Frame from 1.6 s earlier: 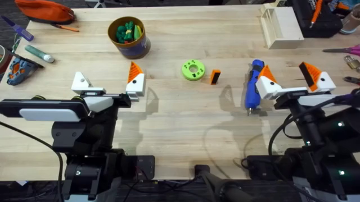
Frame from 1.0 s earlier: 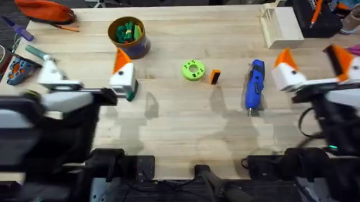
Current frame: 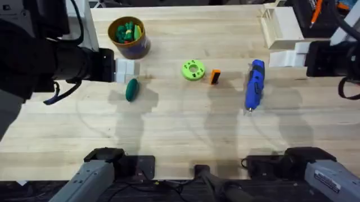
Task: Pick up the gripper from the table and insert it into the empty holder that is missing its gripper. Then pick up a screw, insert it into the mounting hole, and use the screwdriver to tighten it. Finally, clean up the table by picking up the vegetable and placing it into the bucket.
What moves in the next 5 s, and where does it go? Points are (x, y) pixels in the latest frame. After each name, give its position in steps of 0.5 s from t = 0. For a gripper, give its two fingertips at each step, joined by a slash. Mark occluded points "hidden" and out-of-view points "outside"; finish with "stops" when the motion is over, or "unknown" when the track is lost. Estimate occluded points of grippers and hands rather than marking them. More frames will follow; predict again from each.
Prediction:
green toy cucumber: (132, 90) (132, 90) (132, 90) (132, 90) (124, 88) stops
left gripper: (84, 65)/(133, 66) (97, 78)/(137, 80) (110, 90)/(142, 93) (116, 93)/(139, 95) (120, 91)/(128, 93) (117, 80)/(127, 83) (93, 47)/(128, 51) (56, 37)/(125, 44) (22, 35)/(112, 45) (15, 35)/(113, 43) (39, 41)/(127, 49)

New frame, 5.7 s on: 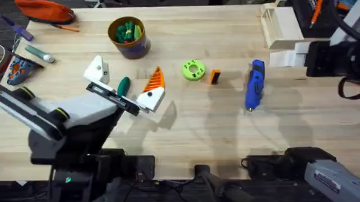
left gripper: (100, 56)/(159, 66) (126, 61)/(177, 86) (145, 77)/(185, 108) (149, 78)/(187, 115) (155, 83)/(189, 125) (155, 82)/(189, 123) stops
right gripper: (277, 61)/(321, 61) (277, 61)/(321, 61) (277, 61)/(321, 61) (277, 61)/(321, 61) (277, 61)/(321, 61) (277, 61)/(321, 61) (277, 61)/(321, 61) (277, 61)/(321, 61) (277, 61)/(321, 61) (276, 60)/(320, 60) (265, 59)/(309, 60)

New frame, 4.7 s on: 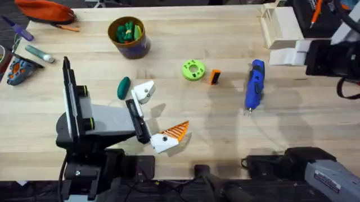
right gripper: (276, 59)/(320, 59) (258, 59)/(302, 61) (218, 62)/(260, 65) (210, 70)/(247, 70) (206, 73)/(239, 74) (202, 77)/(230, 78) (206, 77)/(224, 77) (209, 77)/(222, 77) (212, 77)/(221, 77) stops

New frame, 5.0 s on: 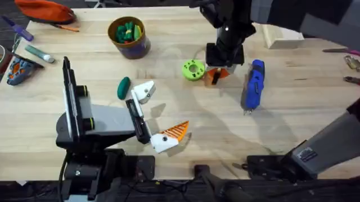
orange gripper finger piece with black pad: (215, 77) (217, 72) (206, 71) (196, 70) (189, 71) (188, 75) (187, 80) (185, 85) (183, 88) (178, 90) (174, 92)
right gripper: (213, 77)/(219, 77) (215, 72)/(220, 73) (207, 71)/(211, 73) (199, 69)/(202, 73) (195, 70)/(197, 75) (195, 76)/(197, 80) (195, 80)/(197, 84) (193, 84)/(194, 89) (190, 87)/(193, 92) (186, 88)/(189, 94) (182, 90)/(185, 95)

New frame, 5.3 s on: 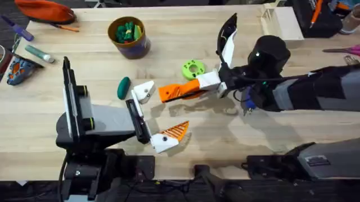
orange gripper finger piece with black pad: (171, 93) (170, 93) (168, 94) (167, 94) (166, 95) (165, 95) (164, 95) (162, 94) stops
right gripper: (179, 90)/(182, 96) (178, 91)/(181, 96) (177, 91)/(179, 97) (175, 92)/(178, 97) (174, 92)/(177, 97) (173, 92)/(175, 98) (172, 92)/(175, 97) (171, 91)/(174, 97) stops

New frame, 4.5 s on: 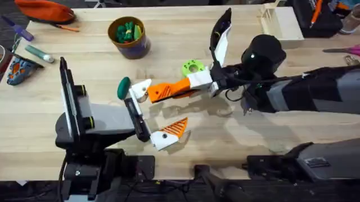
orange gripper finger piece with black pad: (160, 93) (161, 93) (161, 92) (160, 92) (159, 93) (160, 93) (158, 93) (157, 93) (154, 91) stops
right gripper: (169, 89)/(172, 95) (170, 89)/(173, 96) (170, 88)/(172, 95) (168, 89)/(171, 96) (168, 90)/(170, 97) (168, 90)/(171, 96) (167, 90)/(170, 96) (165, 89)/(168, 95) (163, 87)/(166, 93) stops

